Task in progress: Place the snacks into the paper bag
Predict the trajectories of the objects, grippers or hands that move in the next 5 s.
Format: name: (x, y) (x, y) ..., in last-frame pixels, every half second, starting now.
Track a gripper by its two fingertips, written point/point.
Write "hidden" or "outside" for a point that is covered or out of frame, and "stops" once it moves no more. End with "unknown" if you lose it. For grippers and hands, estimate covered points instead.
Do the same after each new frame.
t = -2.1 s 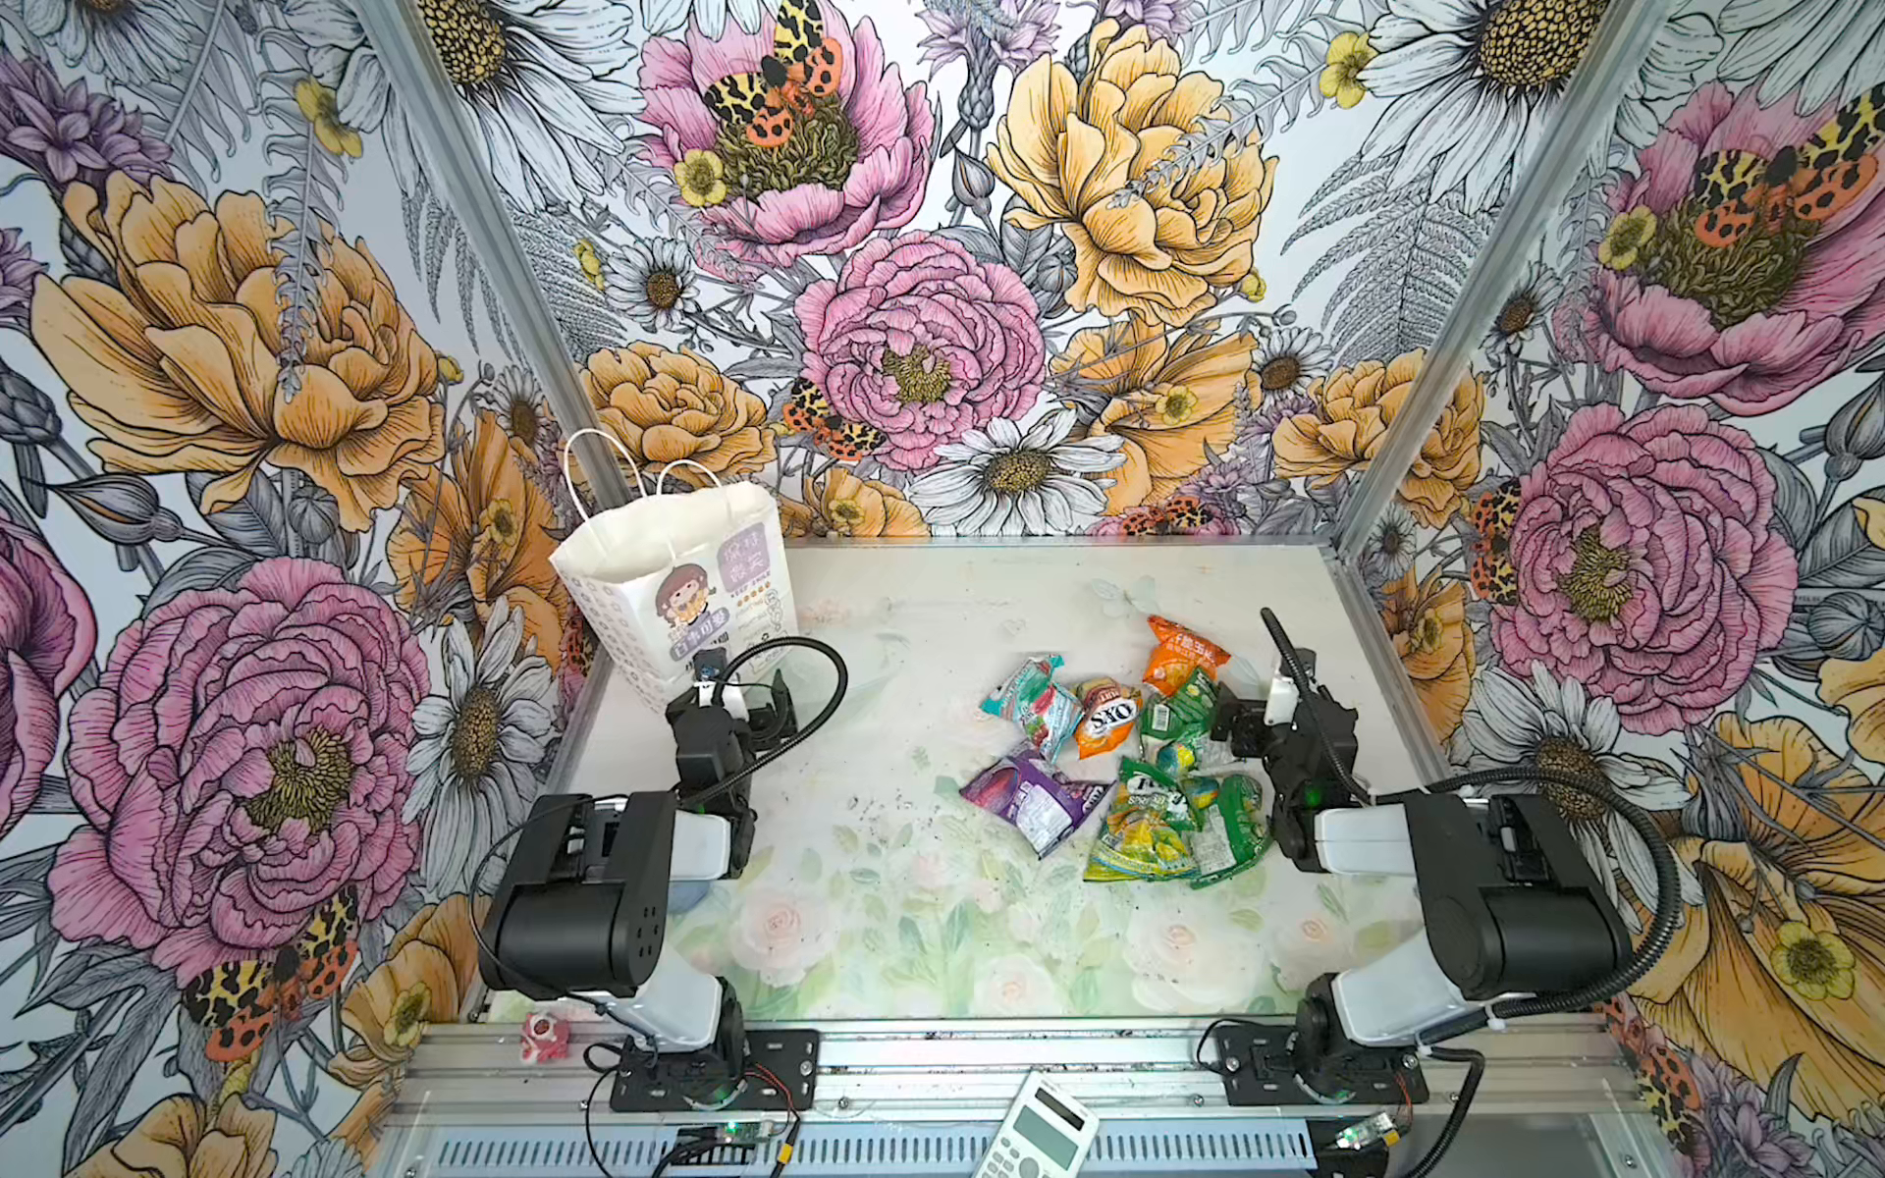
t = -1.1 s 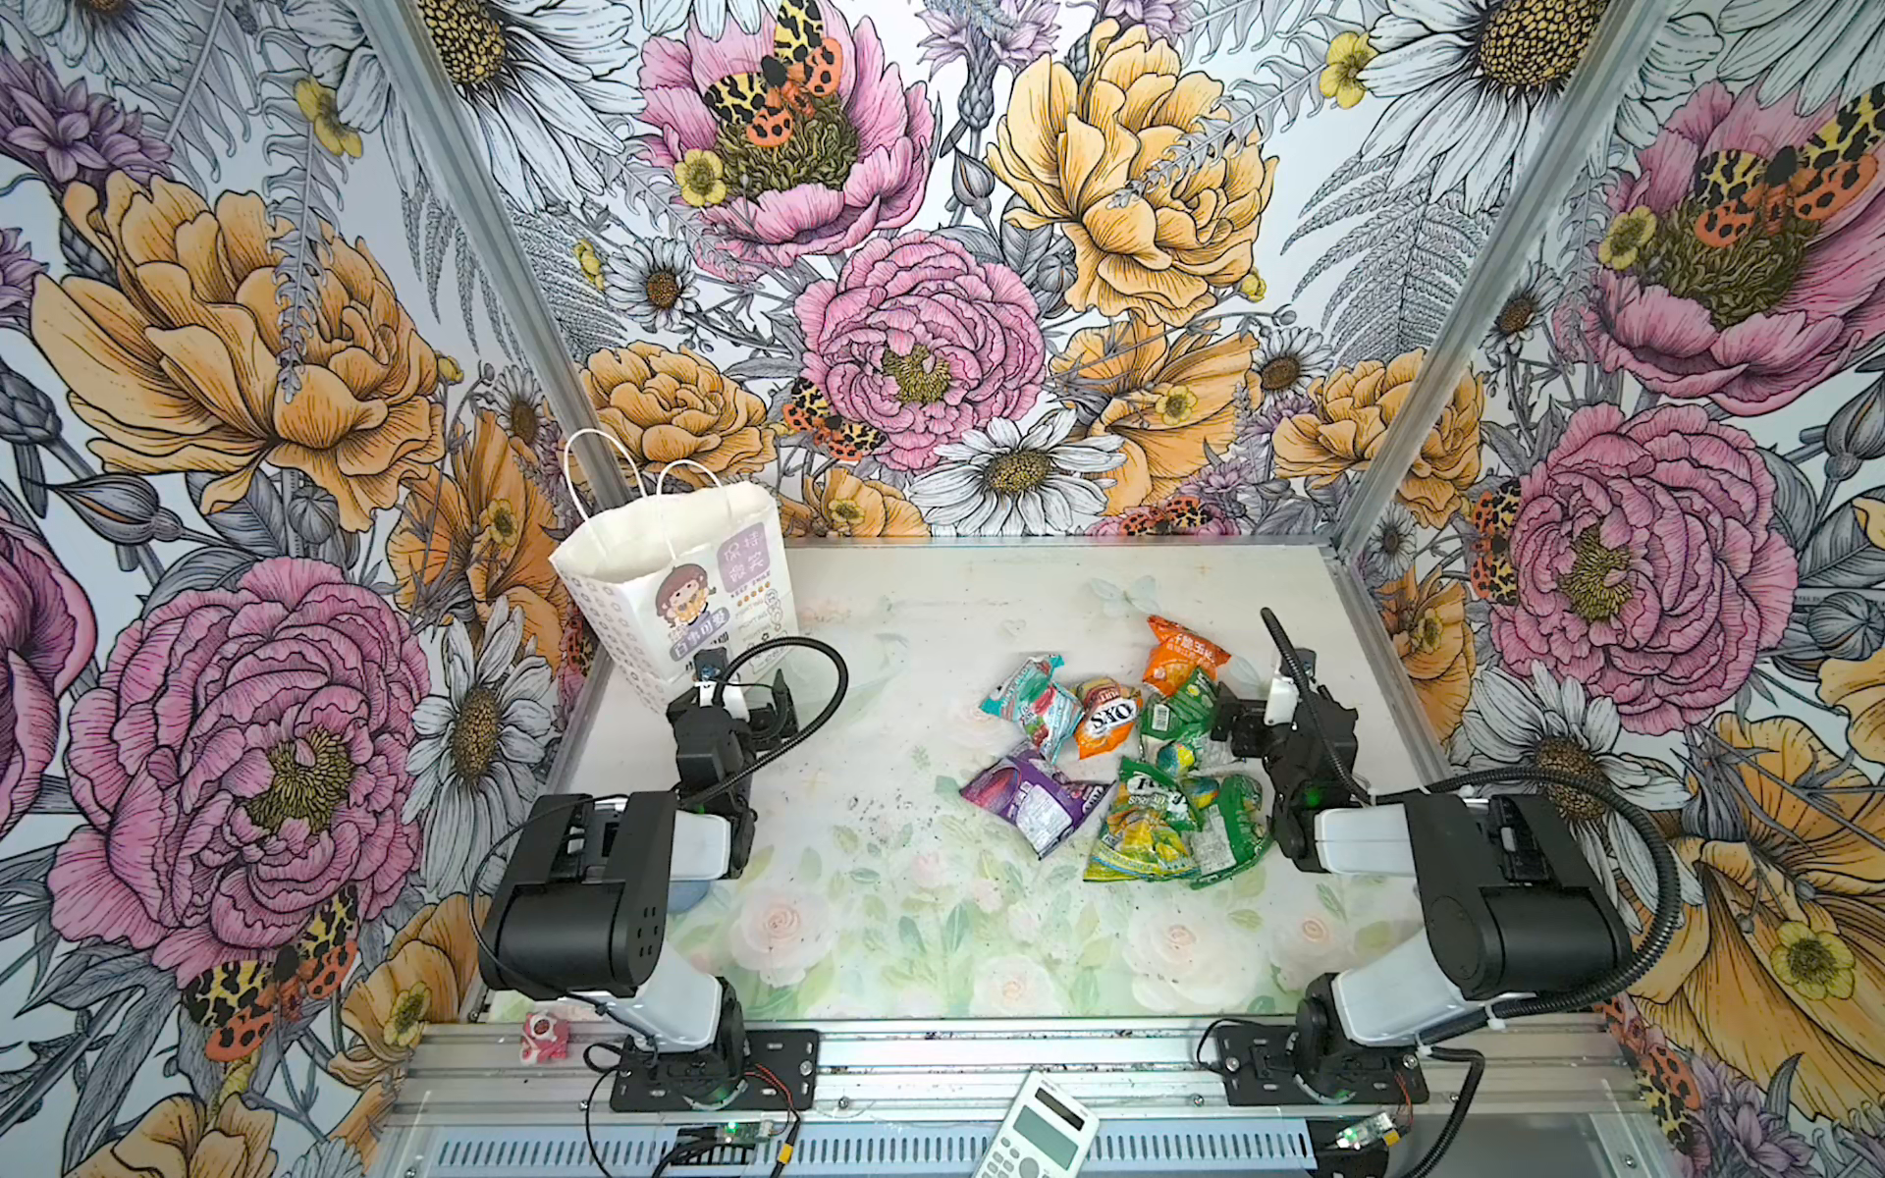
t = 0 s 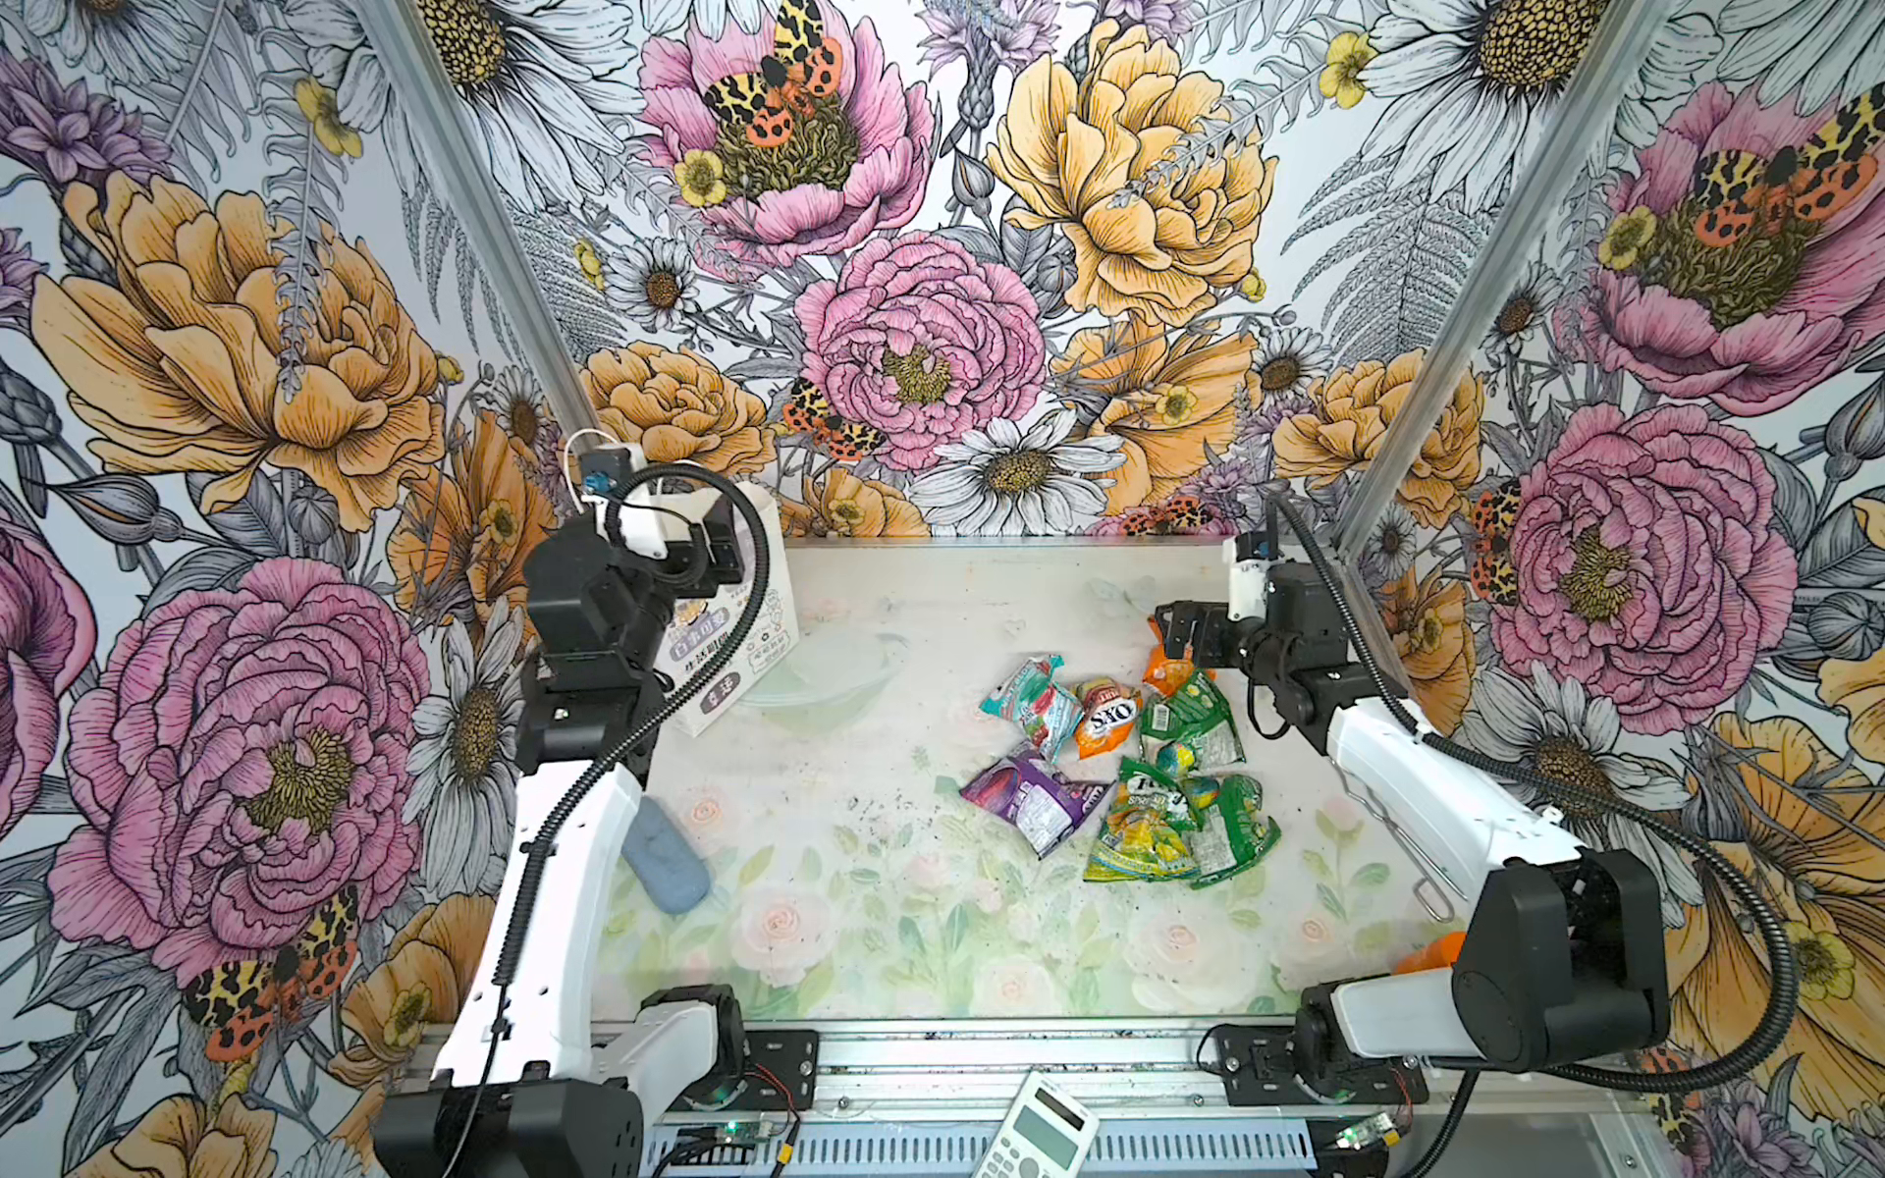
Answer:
white paper bag: (680, 598) (680, 598) (680, 598) (683, 598) (690, 593) (713, 583) stops
robot's left gripper: (628, 499)/(726, 498) (496, 553)/(587, 517) (479, 643)/(552, 583) (520, 686)/(582, 626) (570, 667)/(632, 615) (622, 651)/(685, 606) (661, 634)/(732, 596) (535, 505)/(621, 468) (594, 537)/(655, 507) (599, 534)/(660, 509) (605, 525)/(672, 505)
robot's right gripper: (1158, 612)/(1226, 615) (1074, 621)/(1138, 615) (1035, 646)/(1096, 636) (1021, 655)/(1082, 646) stops

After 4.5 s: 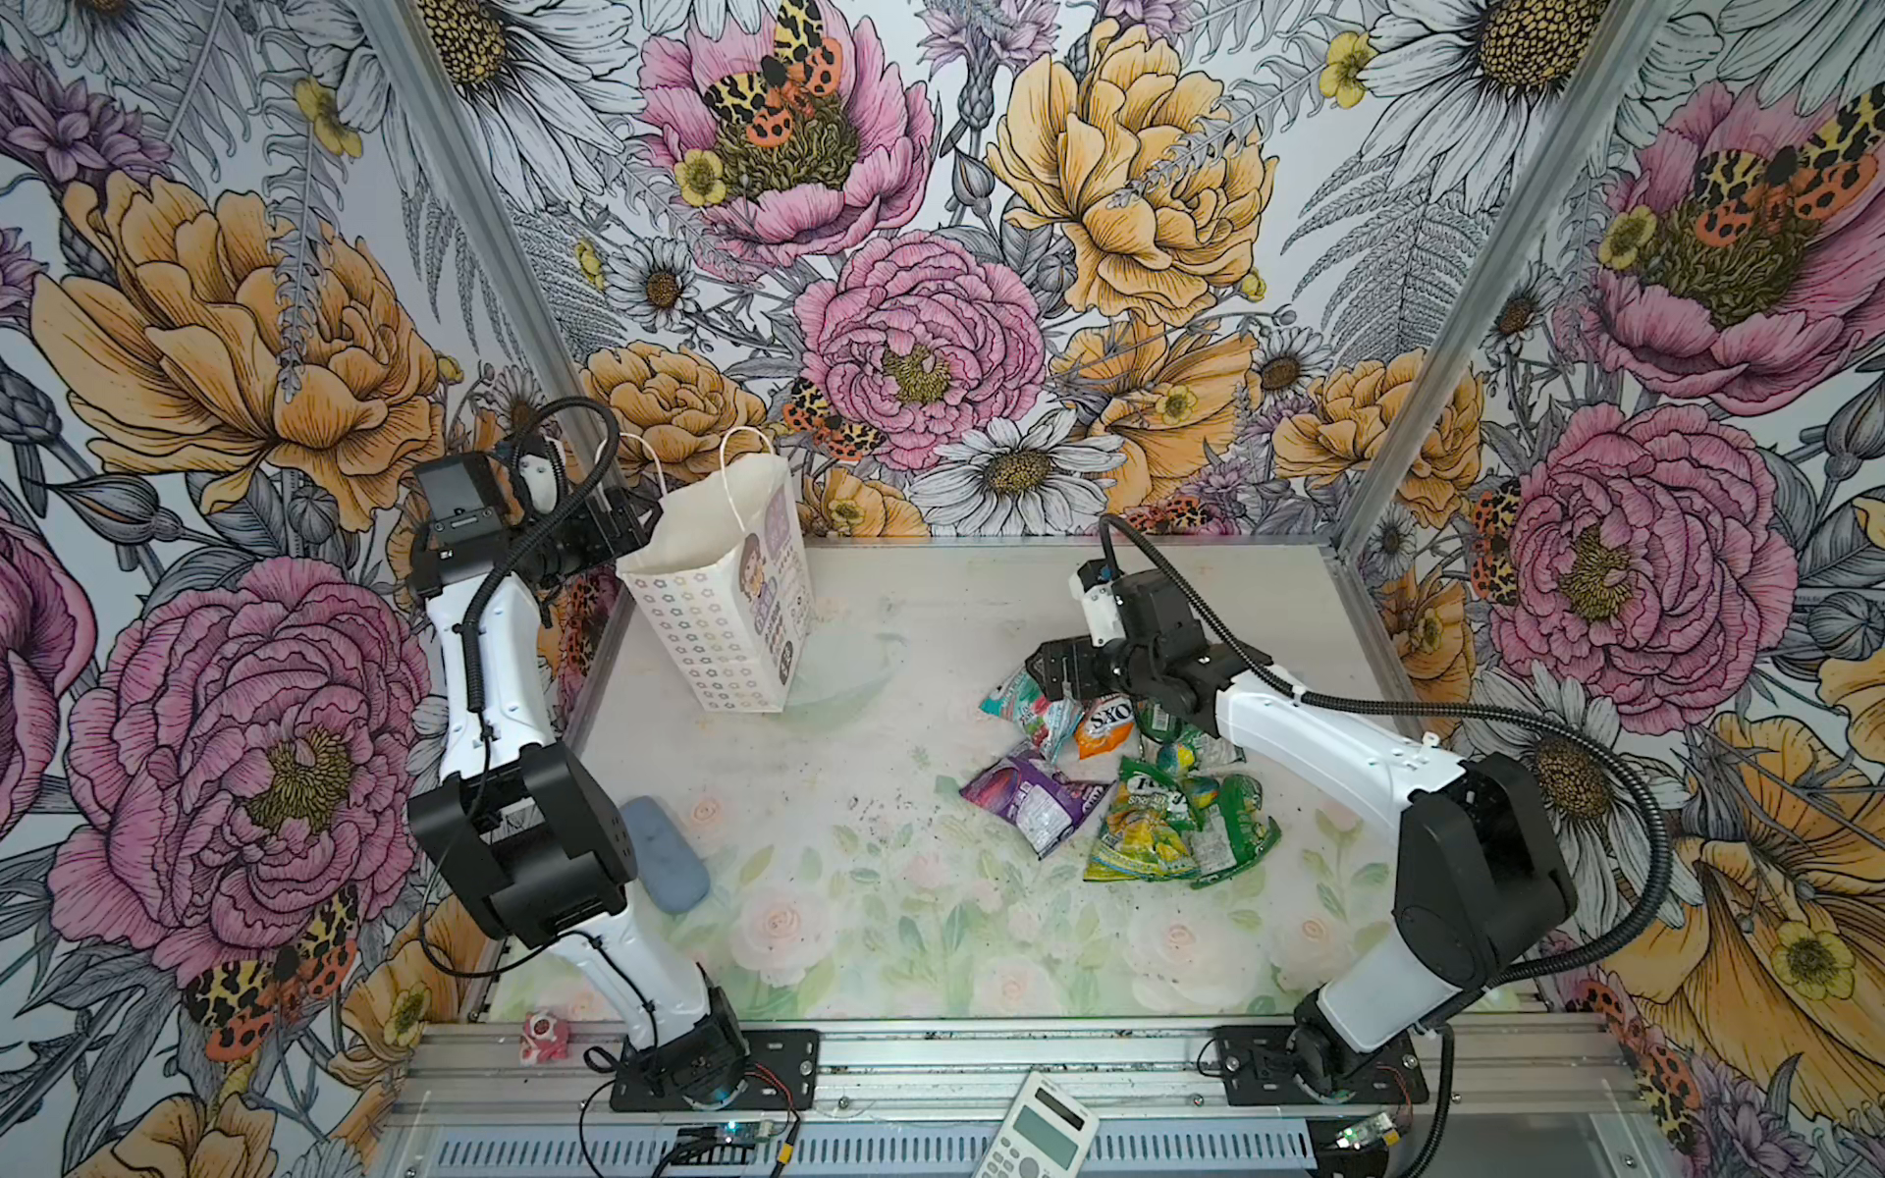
white paper bag: (719, 580) (719, 580) (719, 580) (719, 580) (720, 580) (725, 577) (734, 568) (762, 562) (822, 562) (865, 609) (869, 621)
robot's left gripper: (599, 534)/(660, 509) (605, 525)/(672, 505) (623, 544)/(686, 523) (626, 529)/(681, 512) (639, 527)/(670, 518) (648, 527)/(663, 521) (657, 526)/(659, 525) (704, 515)/(706, 514) (764, 508)/(766, 508) (805, 568)/(807, 568) (807, 588)/(809, 587)
robot's right gripper: (1028, 666)/(1090, 654) (1029, 665)/(1092, 654) (1029, 668)/(1093, 656) (1031, 672)/(1095, 659) (1032, 672)/(1095, 659) (1032, 672)/(1096, 660) (1034, 677)/(1098, 664) (1035, 685)/(1098, 670) (1032, 735)/(1089, 709) (1009, 788)/(1061, 748) (1024, 827)/(1071, 778)

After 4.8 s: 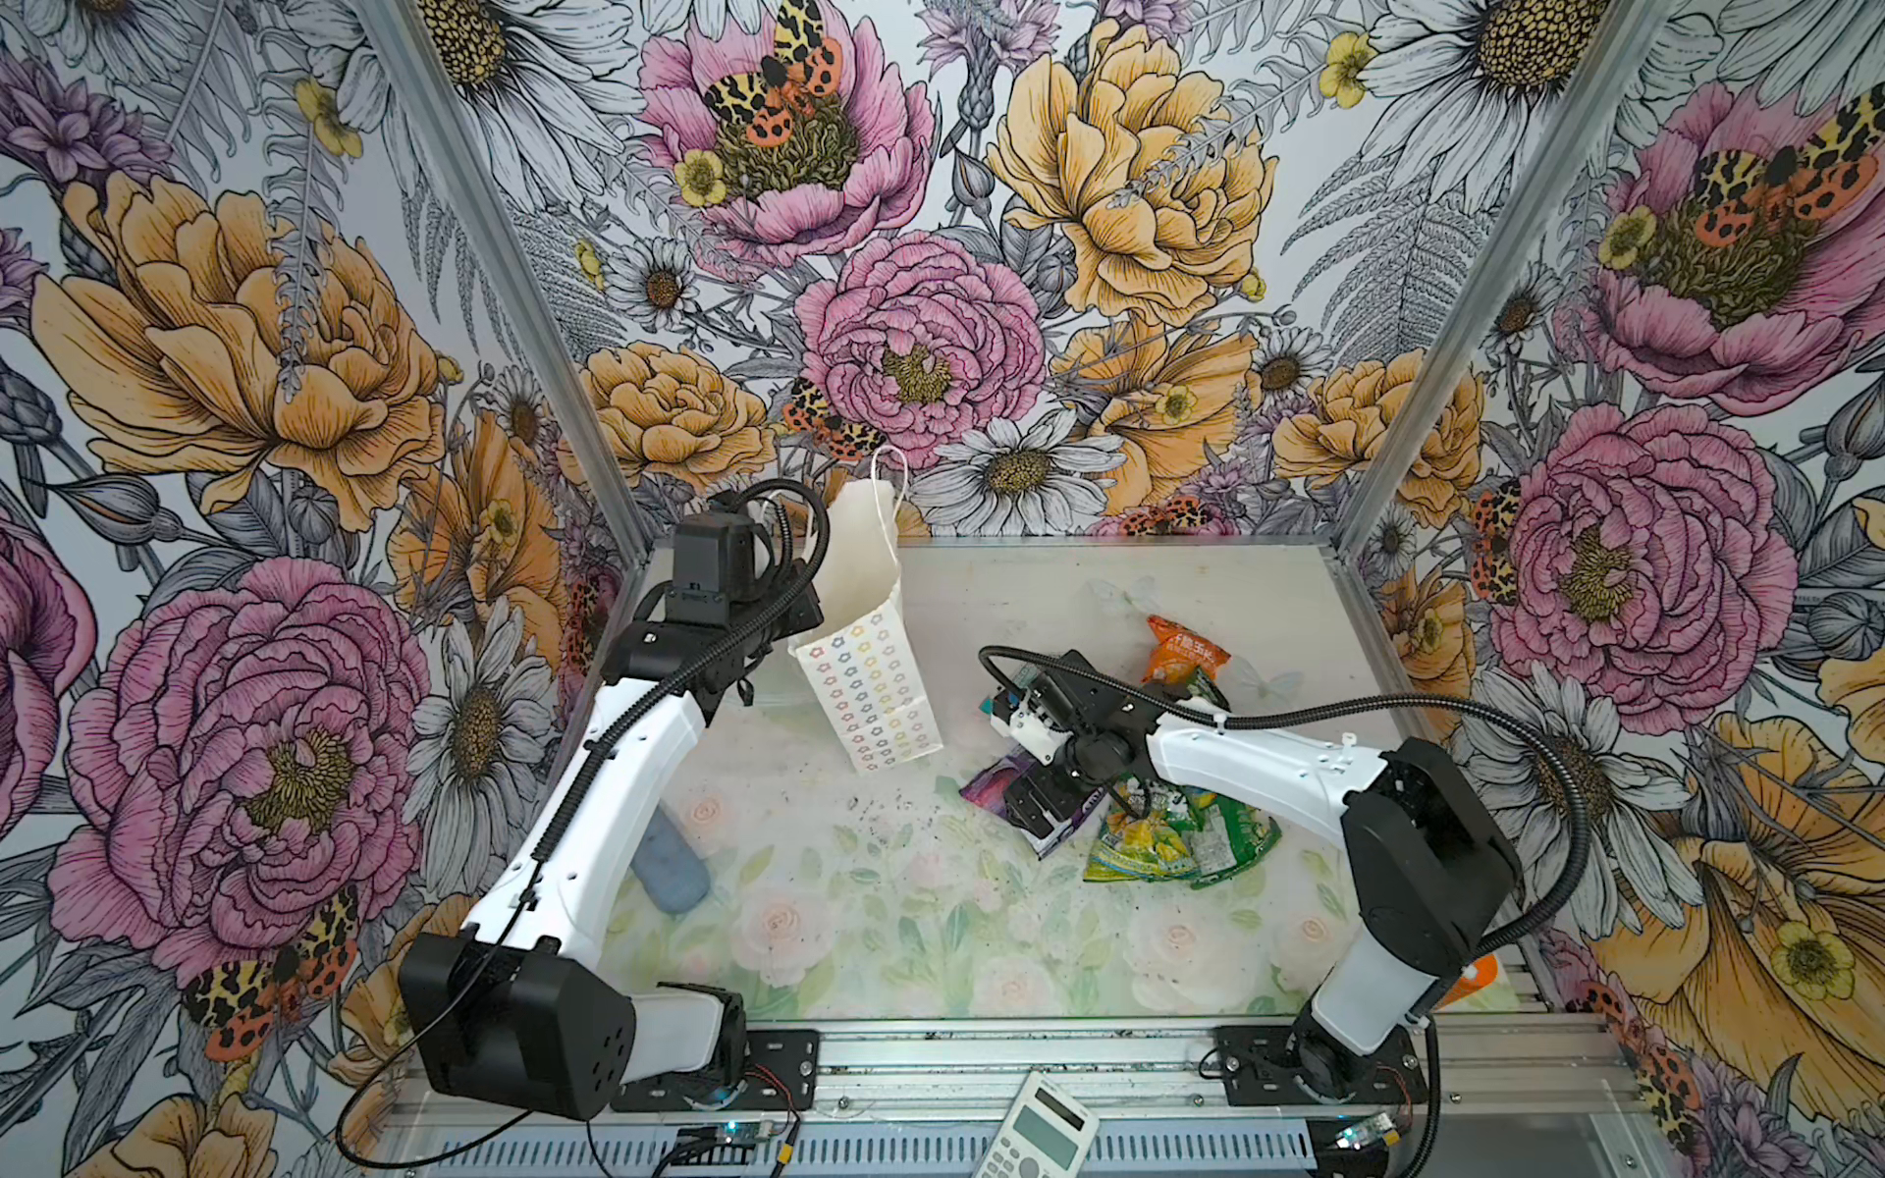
white paper bag: (863, 621) (878, 621) (879, 617) (859, 608) (862, 605) (879, 608) (900, 614) (925, 625) (939, 630) stops
purple snack packet: (1034, 798) (1032, 798) (1030, 796) (1029, 791) (1028, 764) (1028, 723) (1019, 666) (997, 588) (963, 555) (953, 561) (951, 565)
robot's left gripper: (803, 587)/(805, 586) (823, 587)/(825, 586) (824, 586)/(826, 586) (790, 586)/(791, 586) (782, 578)/(784, 577) (794, 576)/(796, 575) (860, 596)/(862, 596) (898, 596)/(900, 596) stops
robot's right gripper: (1013, 817)/(1062, 771) (1019, 824)/(1066, 775) (1015, 823)/(1056, 778) (1019, 813)/(1045, 784) (1017, 808)/(1034, 788) (1010, 762)/(1024, 746) (1013, 680)/(1025, 667) (993, 594)/(1003, 584) (933, 550)/(944, 546) (931, 545)/(943, 542) (935, 560)/(948, 559)

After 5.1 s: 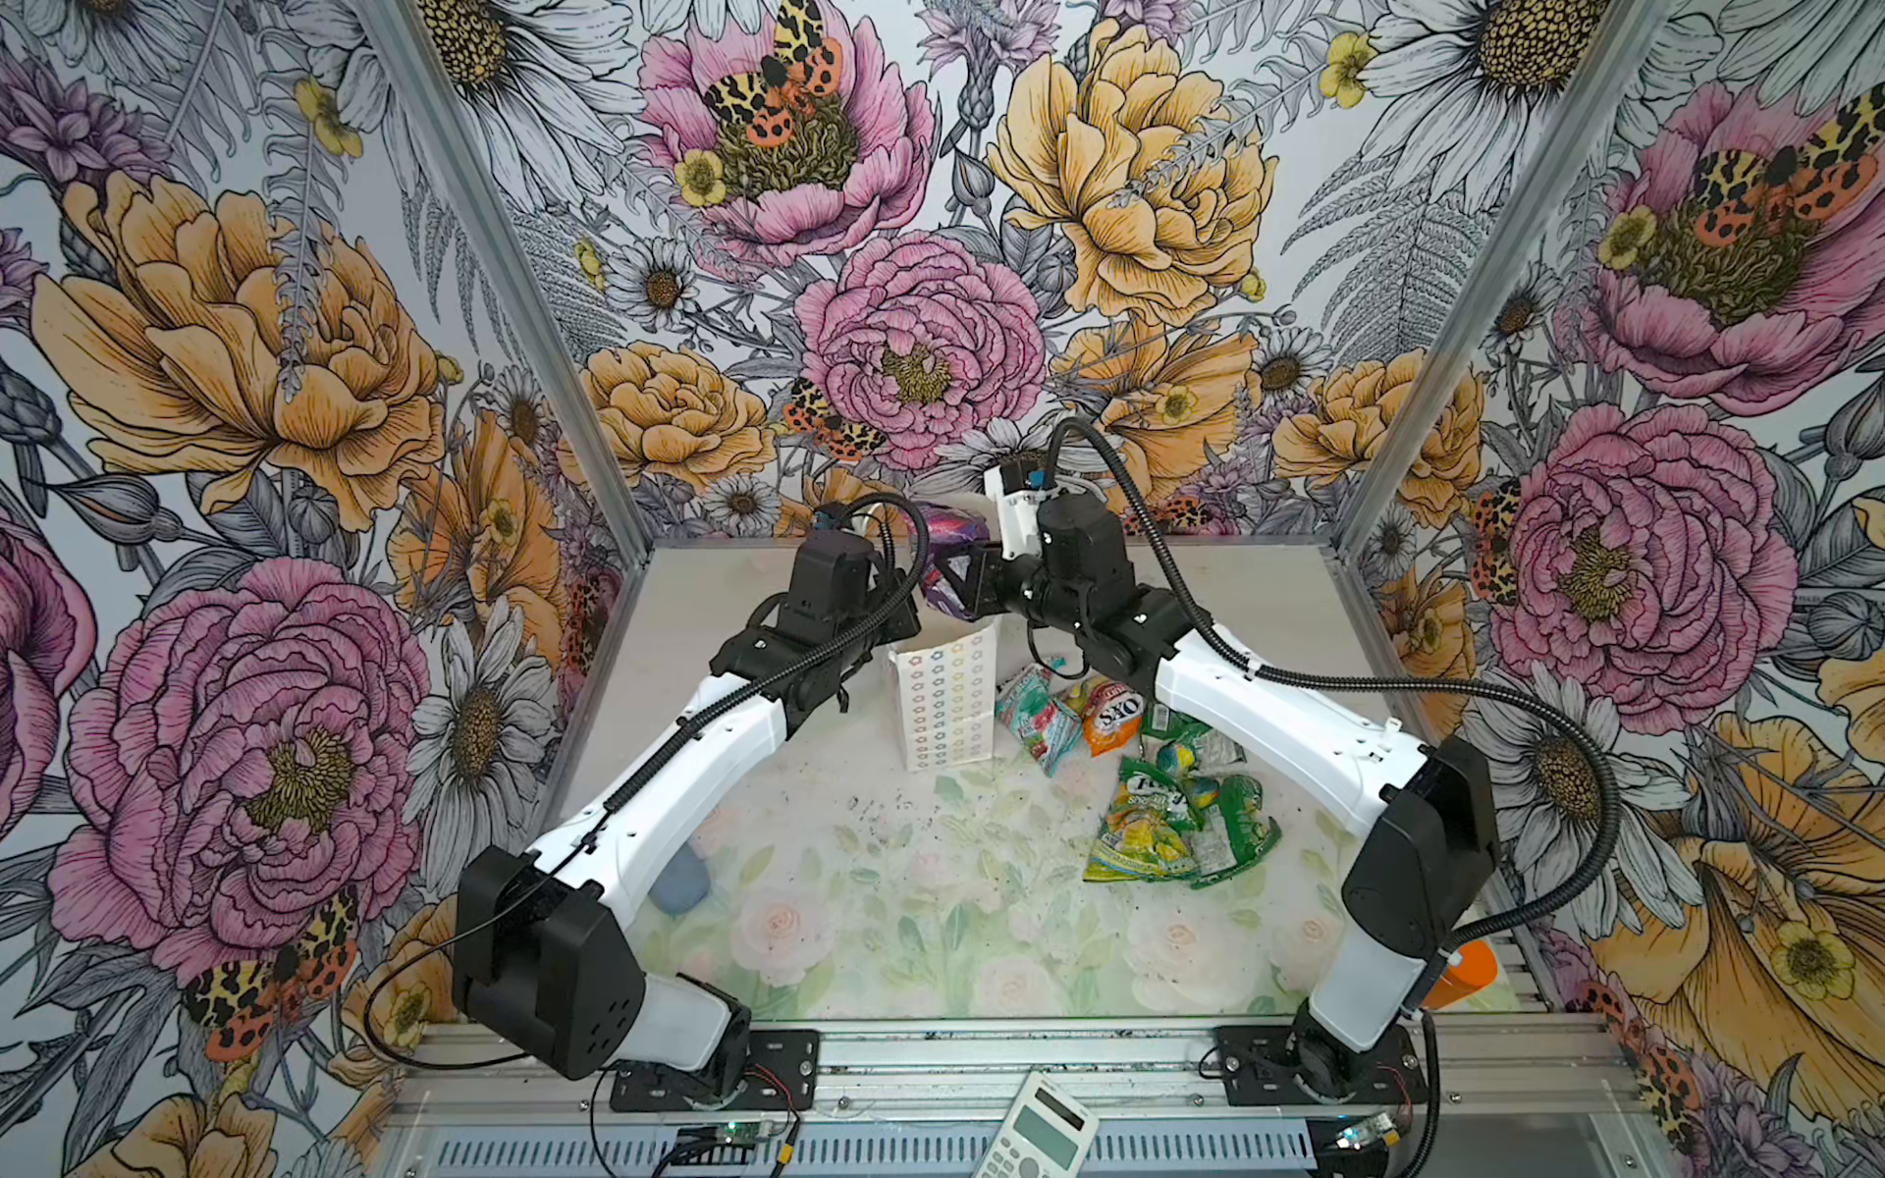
robot's right gripper: (935, 558)/(950, 557) (935, 558)/(955, 557) (929, 562)/(965, 561) (929, 557)/(970, 555) (930, 575)/(978, 556) (1008, 626)/(1063, 588) (1051, 685)/(1116, 647) (1044, 706)/(1106, 668) (1029, 727)/(1083, 688) (1020, 727)/(1069, 690) (1013, 722)/(1055, 690)

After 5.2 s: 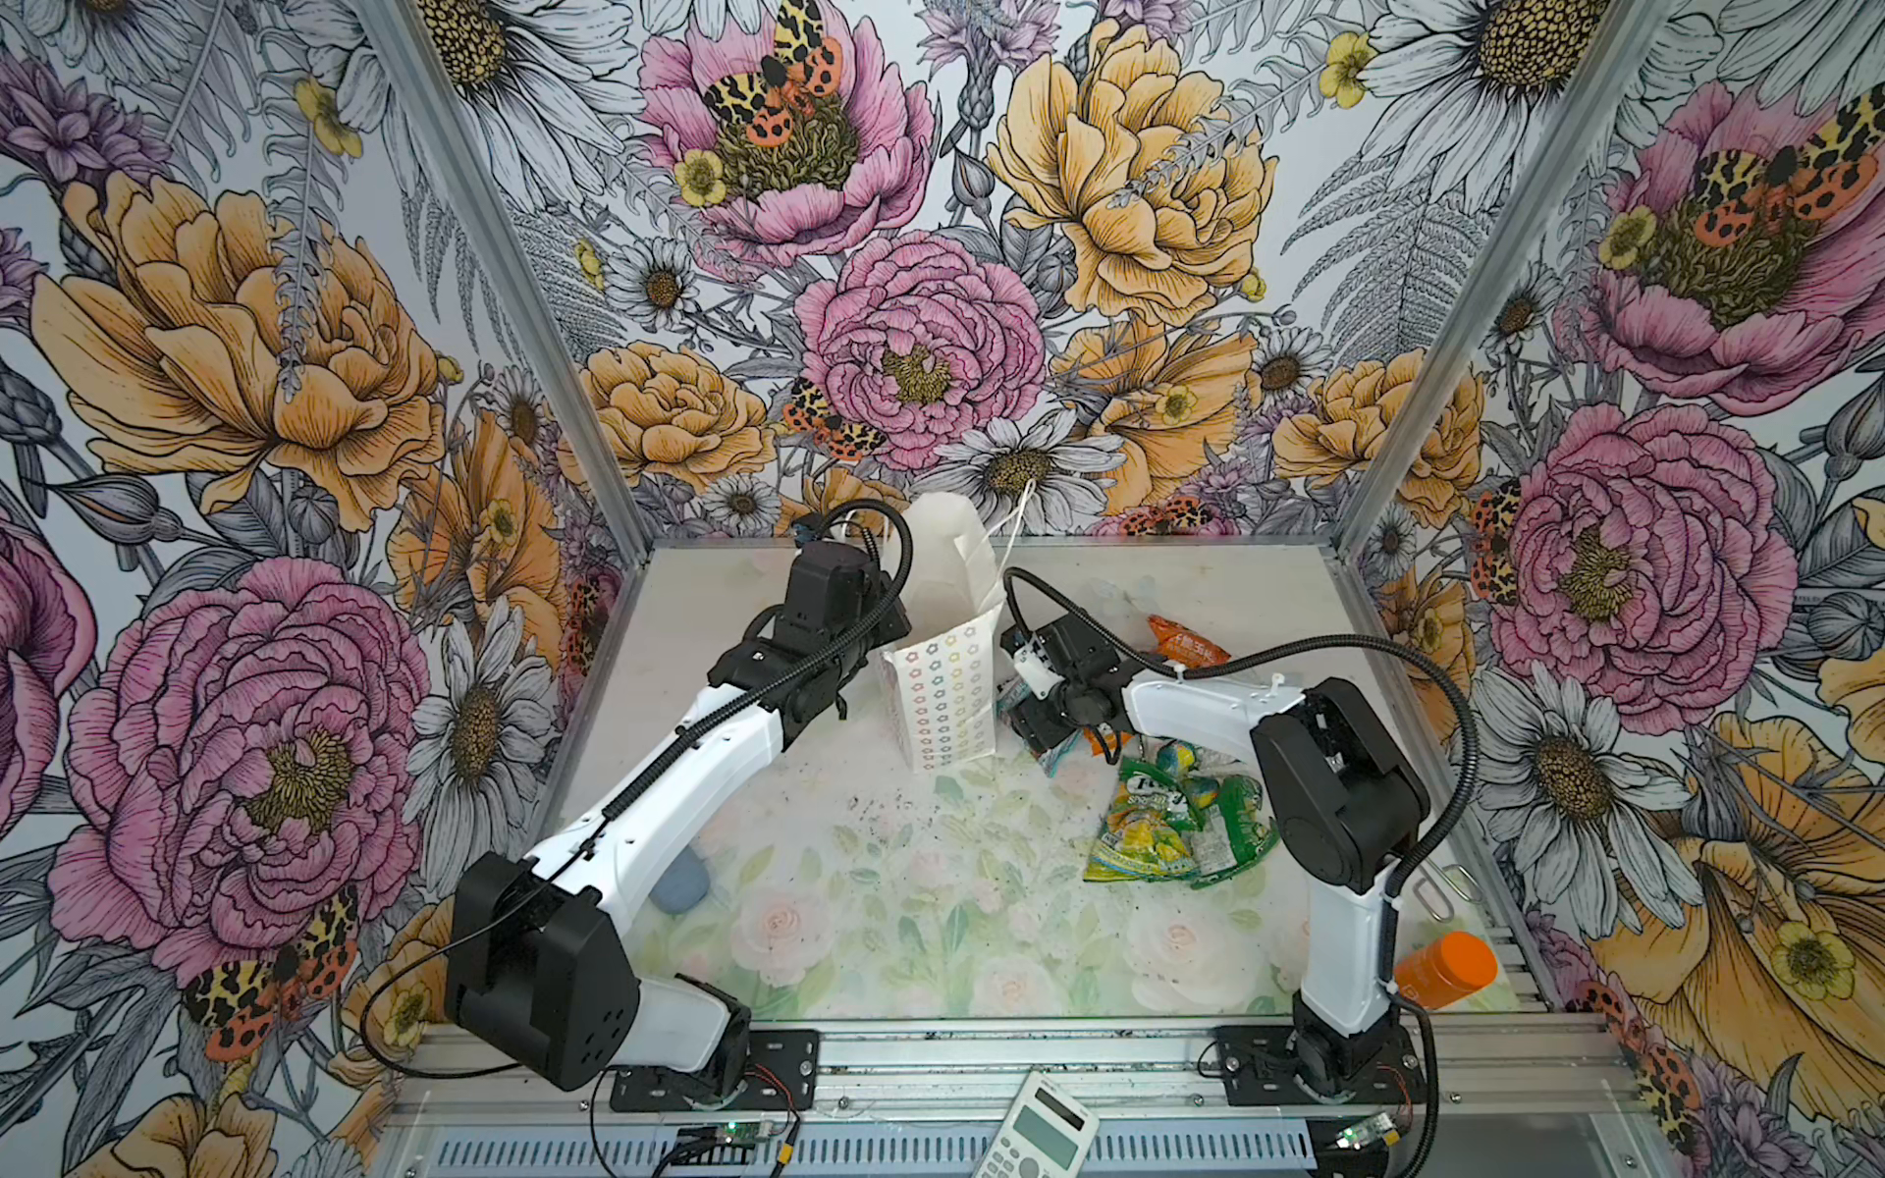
teal snack packet: (1040, 713) (1042, 707) (1052, 695) (1061, 666) (1071, 593) (1049, 520) (975, 506) (941, 503) (939, 524) (934, 550) (935, 559)
robot's right gripper: (1018, 726)/(1054, 699) (1028, 720)/(1045, 706) (1044, 710)/(1057, 700) (1064, 686)/(1077, 676) (1073, 601)/(1087, 590) (1037, 502)/(1052, 494) (939, 486)/(954, 483) (920, 495)/(934, 493) (921, 516)/(937, 514) (918, 546)/(935, 541) (921, 553)/(939, 547)

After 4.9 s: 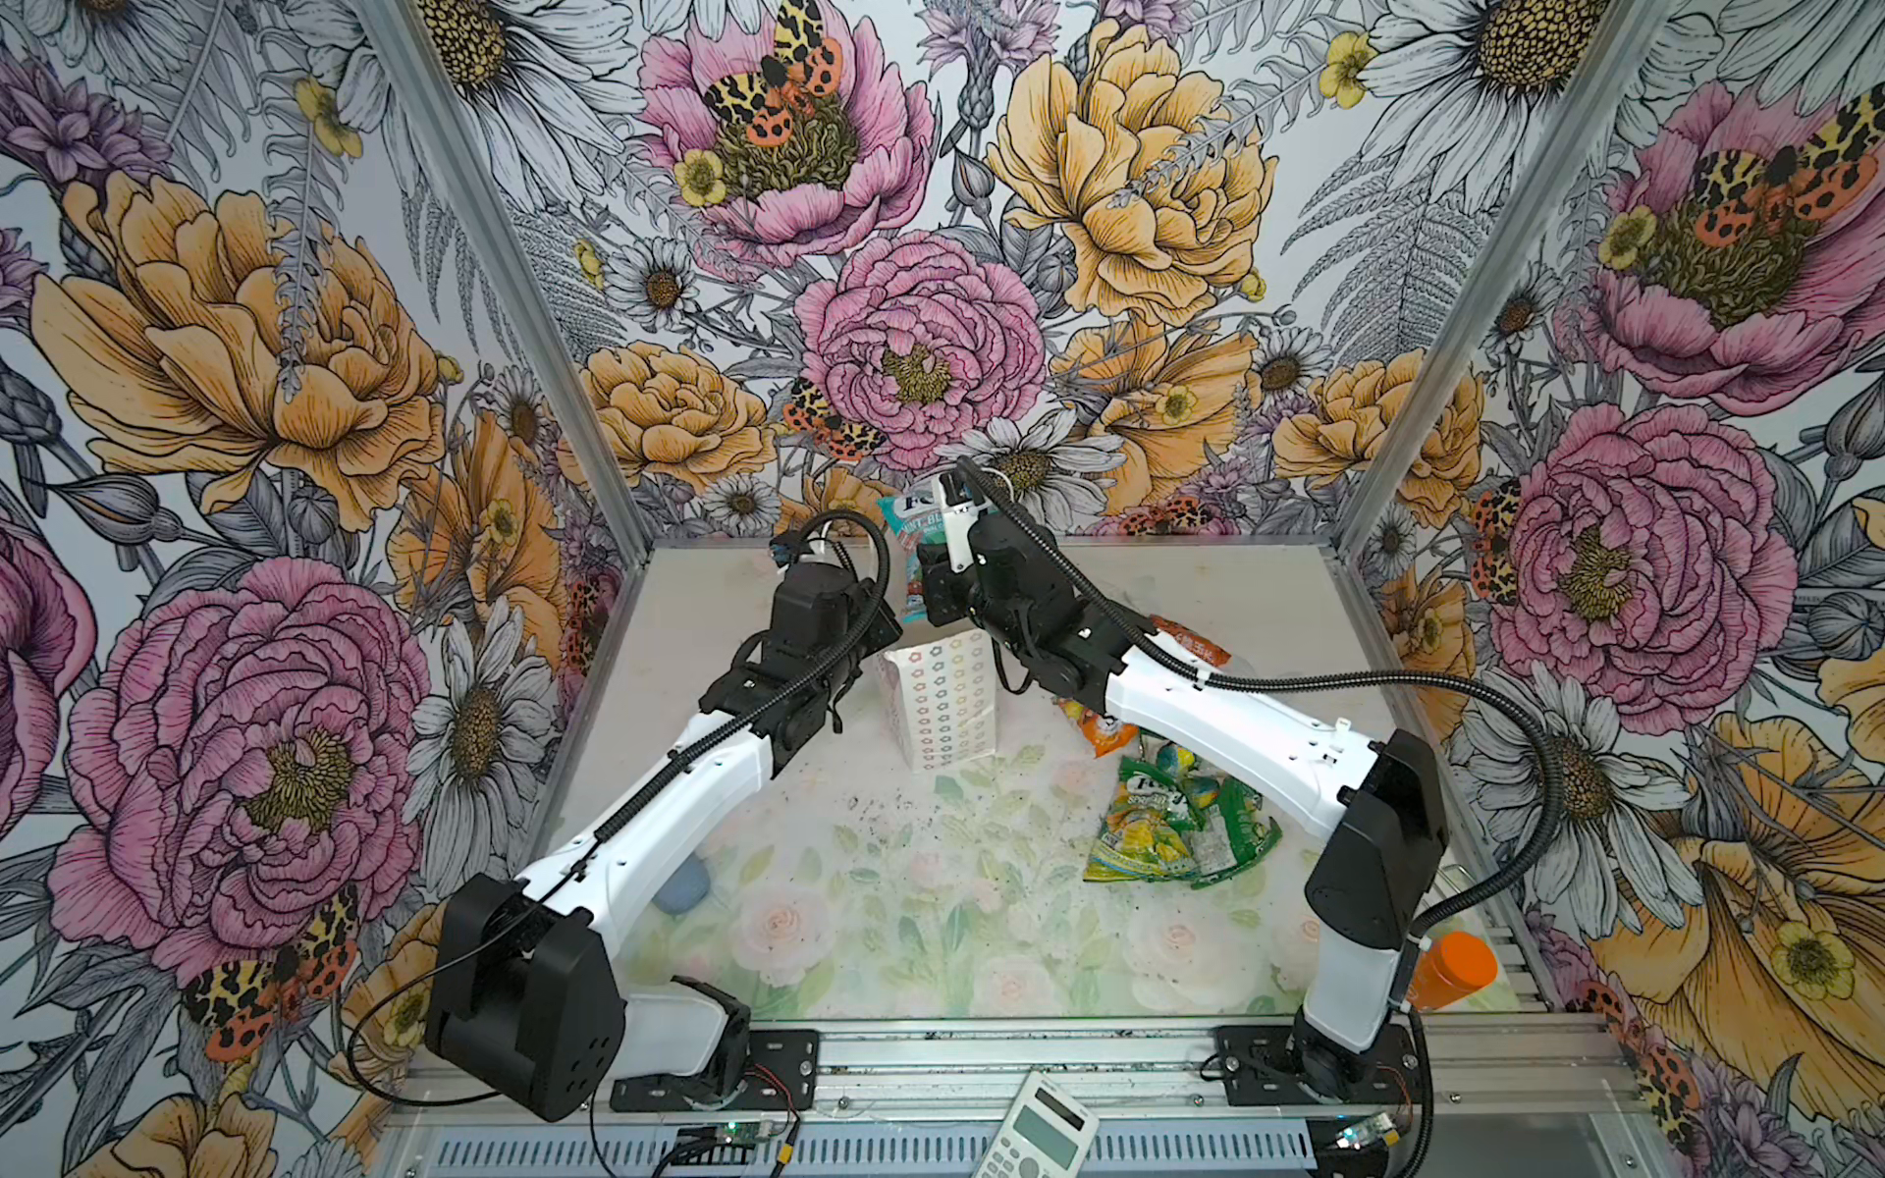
teal snack packet: (934, 557) (939, 569) (942, 581) (945, 583) (946, 586) hidden hidden hidden (931, 645) stops
robot's right gripper: (921, 550)/(938, 544) (927, 562)/(944, 555) (927, 563)/(944, 556) (931, 569)/(948, 561) (935, 577)/(951, 568) (929, 594)/(945, 583) (926, 601)/(951, 583) (911, 602)/(946, 577) (975, 555)/(1017, 528) (1066, 608)/(1133, 583) (1121, 680)/(1194, 681)

